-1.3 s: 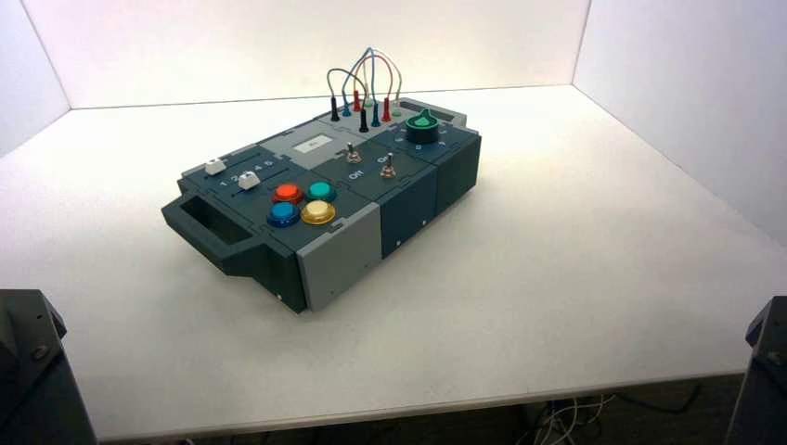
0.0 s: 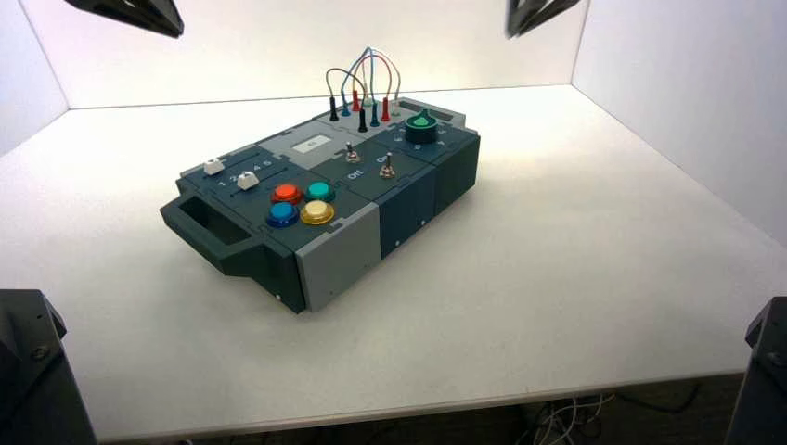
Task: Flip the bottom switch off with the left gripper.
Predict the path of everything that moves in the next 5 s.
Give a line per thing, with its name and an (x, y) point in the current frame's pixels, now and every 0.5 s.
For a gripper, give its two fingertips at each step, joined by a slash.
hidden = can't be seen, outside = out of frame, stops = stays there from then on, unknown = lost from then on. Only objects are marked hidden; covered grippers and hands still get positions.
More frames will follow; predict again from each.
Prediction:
robot's left gripper: (150, 20)/(150, 20) (132, 52)/(133, 51) (138, 80)/(139, 80) (144, 86)/(145, 86) (148, 91)/(149, 91) (147, 89)/(148, 88) (143, 86)/(144, 86) (144, 73)/(145, 73) (145, 61)/(146, 61) (145, 51)/(146, 51) (145, 49)/(146, 49)
robot's right gripper: (506, 22)/(530, 21) (449, 84)/(486, 80) (436, 98)/(470, 93) (433, 105)/(466, 100) (416, 98)/(450, 94) (417, 99)/(450, 94) (419, 105)/(452, 100) (419, 108)/(451, 103) (429, 114)/(460, 109) (440, 119)/(472, 114) (440, 122)/(472, 118)

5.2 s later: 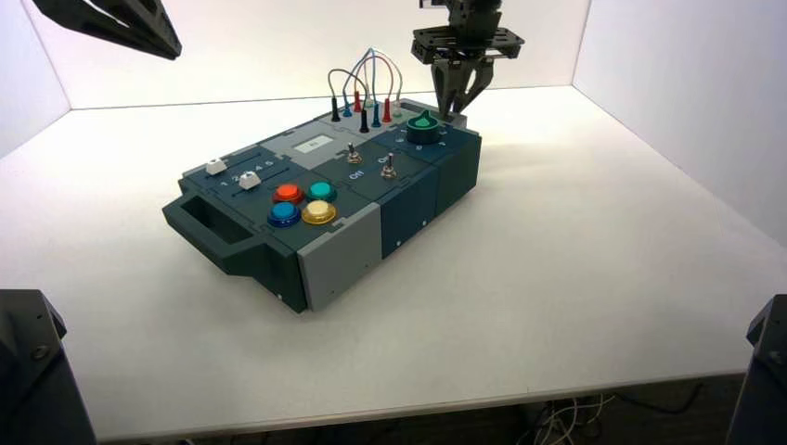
metal toggle switch: (389, 167) (376, 176) (364, 186) (354, 192) (354, 188) (353, 184) (353, 182) (355, 188) (351, 188) stops
robot's left gripper: (144, 45)/(145, 44) (145, 23)/(146, 23) (154, 24)/(155, 23) (162, 14)/(163, 14) (164, 12)/(165, 11) (163, 14)/(164, 14) (163, 15)/(163, 15) (158, 11)/(159, 11) (157, 12)/(158, 11) (157, 12)/(158, 11) (164, 12)/(165, 11)
robot's right gripper: (441, 123)/(472, 118) (444, 130)/(476, 125) (455, 141)/(488, 139) (478, 176)/(511, 173) (477, 169)/(510, 164) (465, 139)/(497, 135) (463, 146)/(496, 142) (455, 182)/(482, 177) (440, 150)/(471, 145) (434, 128)/(474, 122) (435, 61)/(469, 58)

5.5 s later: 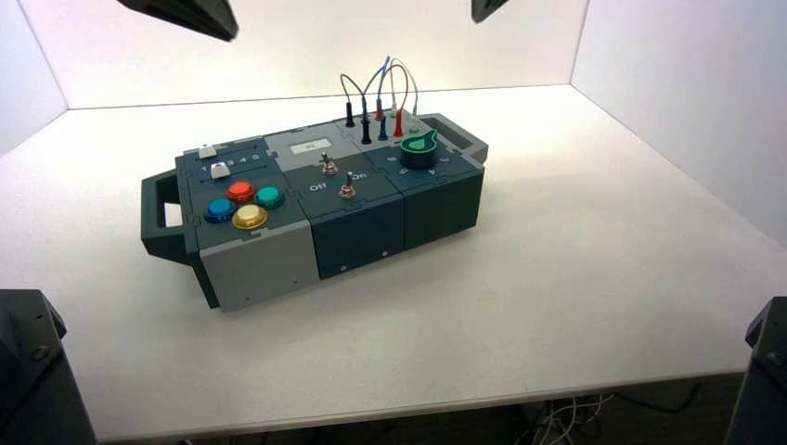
robot's left gripper: (205, 22)/(205, 21) (264, 72)/(265, 72) (322, 112)/(323, 112) (339, 142)/(339, 142) (347, 135)/(347, 135) (348, 124)/(348, 124) (355, 137)/(355, 137) (353, 158)/(353, 158) (363, 160)/(363, 160) (357, 173)/(357, 173) (355, 184)/(355, 184)
robot's right gripper: (481, 8)/(481, 8) outside (481, 11)/(482, 11) (465, 56)/(465, 56) (461, 108)/(461, 108) (459, 145)/(459, 145) (456, 158)/(456, 158) stops

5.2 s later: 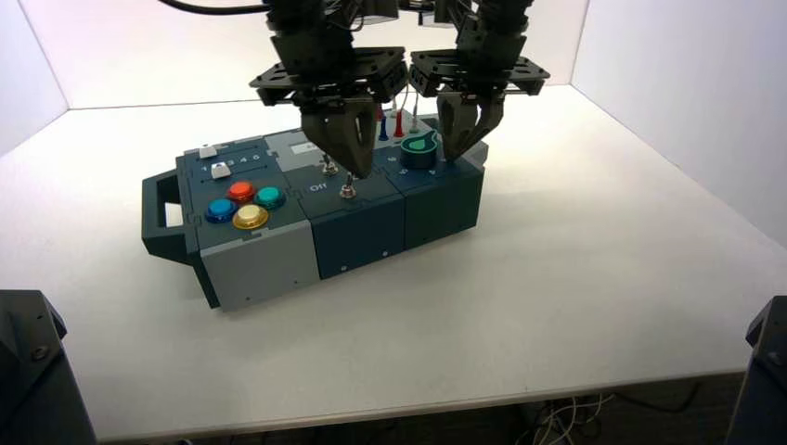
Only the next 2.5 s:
robot's left gripper: (367, 169)/(367, 169) (373, 174)/(374, 175) (363, 172)/(363, 172) (361, 172)/(362, 172) (309, 195)/(309, 195) (313, 90)/(313, 90)

